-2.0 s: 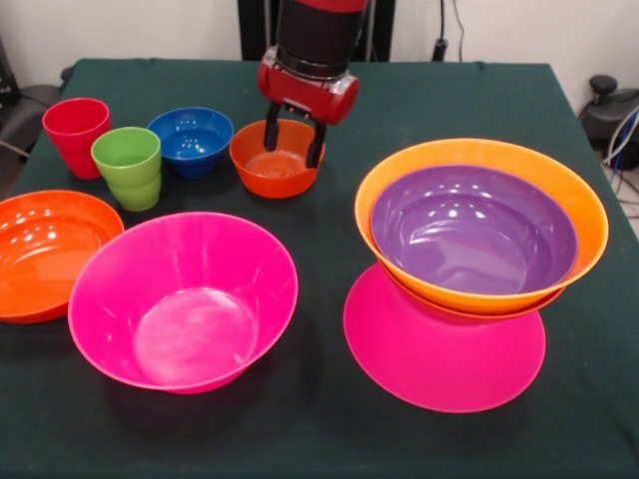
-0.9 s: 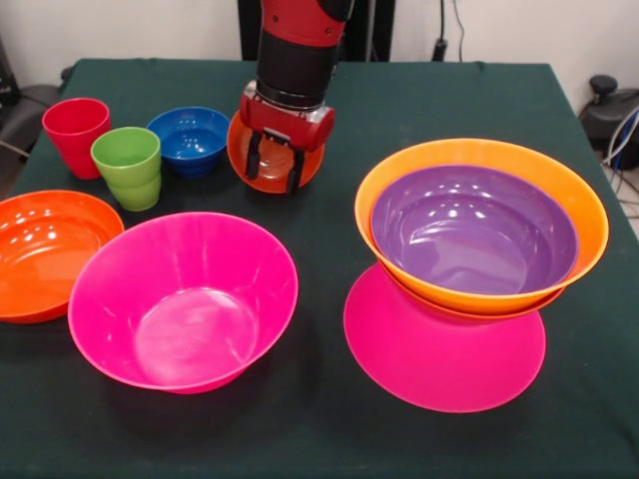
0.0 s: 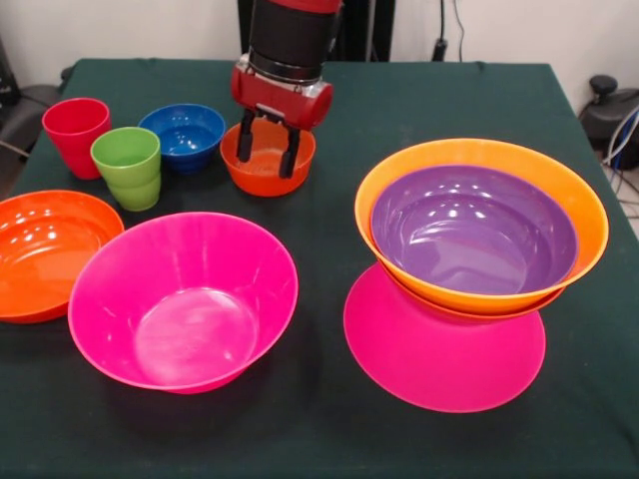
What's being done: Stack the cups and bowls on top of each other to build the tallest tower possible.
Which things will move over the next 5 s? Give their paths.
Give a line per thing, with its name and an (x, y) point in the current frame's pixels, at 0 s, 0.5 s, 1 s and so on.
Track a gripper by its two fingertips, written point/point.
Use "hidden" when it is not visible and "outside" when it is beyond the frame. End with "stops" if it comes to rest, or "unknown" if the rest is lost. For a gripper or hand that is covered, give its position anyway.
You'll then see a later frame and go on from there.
small translucent orange bowl: (268, 157) (268, 157) (268, 157) (268, 155) (267, 155) (262, 154) (260, 155) (278, 142) (301, 115) (338, 78) (376, 64)
red robot gripper with black fingers: (243, 161)/(286, 177) (247, 158)/(290, 174) (260, 159)/(302, 175) (270, 156)/(310, 171) (276, 163)/(315, 177) (288, 167)/(305, 177) (291, 164)/(308, 172) (310, 145)/(325, 154) (334, 117)/(349, 124) (377, 77)/(394, 84) (421, 57)/(441, 66)

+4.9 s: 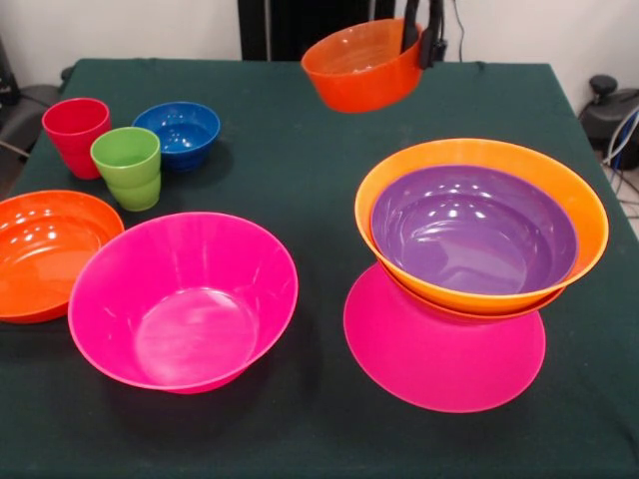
small translucent orange bowl: (363, 65) (427, 63) (501, 62) (549, 91) (539, 138) (510, 178) (496, 184) (484, 194) (471, 206) stops
red robot gripper with black fingers: (406, 60)/(425, 68) (482, 48)/(505, 57) (567, 41)/(594, 50) (620, 73)/(636, 82) (606, 129)/(621, 136) (569, 175)/(594, 181) (552, 182)/(577, 189) (538, 193)/(562, 200) (525, 206)/(548, 212) stops

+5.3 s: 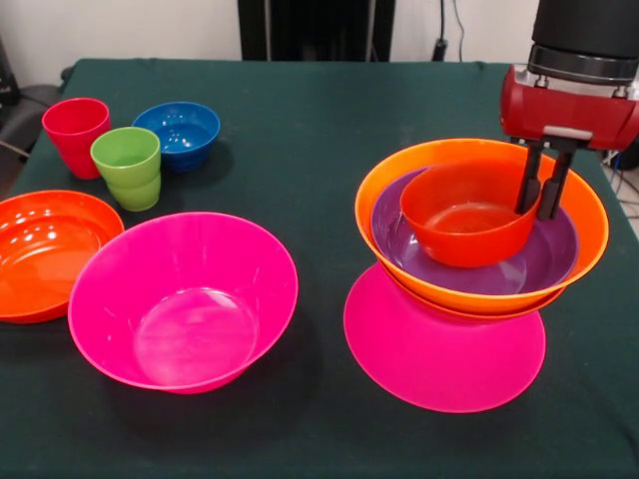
small translucent orange bowl: (470, 214) (472, 223) (476, 229) stops
red robot gripper with black fingers: (522, 213)/(545, 220) (509, 223)/(551, 230) (504, 227)/(571, 237) (518, 220)/(590, 229) (532, 196)/(611, 203) (478, 186)/(561, 195) (397, 214)/(473, 227) (357, 259)/(428, 274) (313, 295)/(379, 315) (275, 313)/(334, 332) (259, 327)/(314, 344)

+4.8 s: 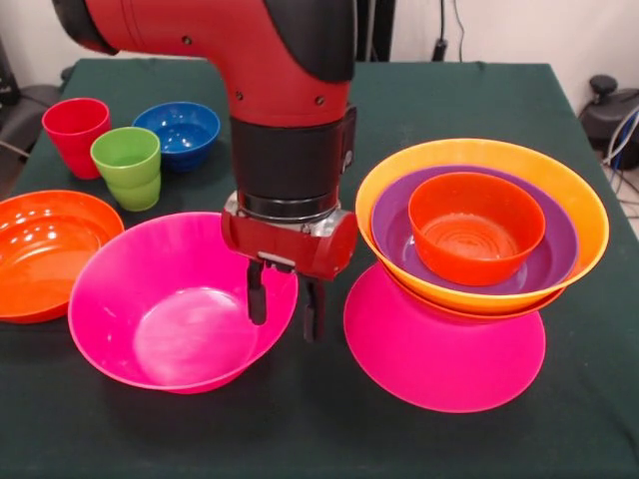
large pink bowl: (183, 302) (182, 303) (175, 314) (173, 322) (210, 316) (233, 295) (230, 276) (218, 274) (167, 244) (102, 172) (137, 118)
red robot gripper with black fingers: (258, 323)/(313, 341) (262, 334)/(313, 348) (260, 340)/(292, 348) (259, 339)/(287, 348) (278, 321)/(302, 330) (303, 286)/(326, 295) (303, 265)/(326, 274) (293, 263)/(316, 272) (243, 233)/(269, 243) (179, 161)/(209, 171) (229, 106)/(263, 116)

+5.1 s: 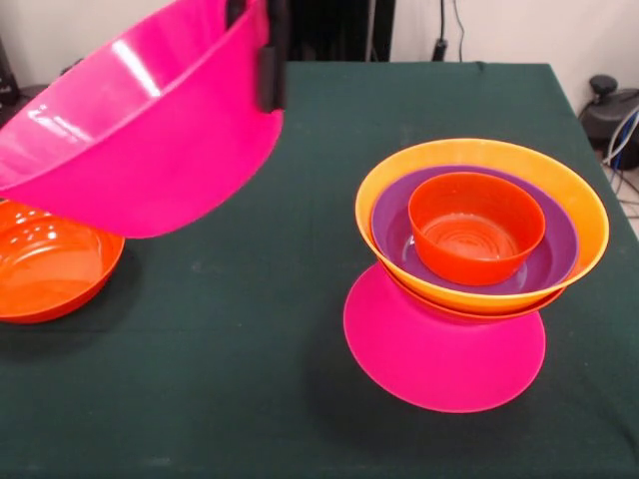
large pink bowl: (142, 113) (321, 106) (489, 96) (564, 44) (558, 9) (545, 21) (529, 57) (471, 90) (471, 97) (505, 84) (522, 78)
red robot gripper with black fingers: (236, 101)/(270, 111) (451, 77)/(486, 85) (631, 68)/(637, 77) outside outside outside (612, 68)/(632, 81) (545, 109)/(564, 123) (540, 120)/(559, 135) (575, 109)/(594, 124) (594, 102)/(613, 117)

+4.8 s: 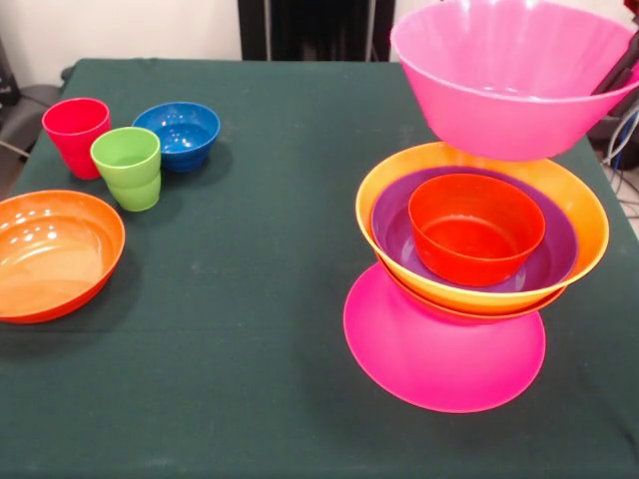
large pink bowl: (519, 75) (527, 85) (525, 106) (514, 132) (507, 141) (512, 148) (514, 156) (509, 158) (502, 155) (499, 155) (497, 160)
red robot gripper with black fingers: (591, 99)/(610, 114) (600, 110)/(619, 125) (600, 132)/(620, 147) (590, 159)/(611, 175) (580, 172)/(601, 186) (585, 178)/(606, 193) (588, 186)/(609, 200) (582, 189)/(604, 203) (575, 186)/(596, 201) (572, 186)/(593, 202) (571, 192)/(592, 206)

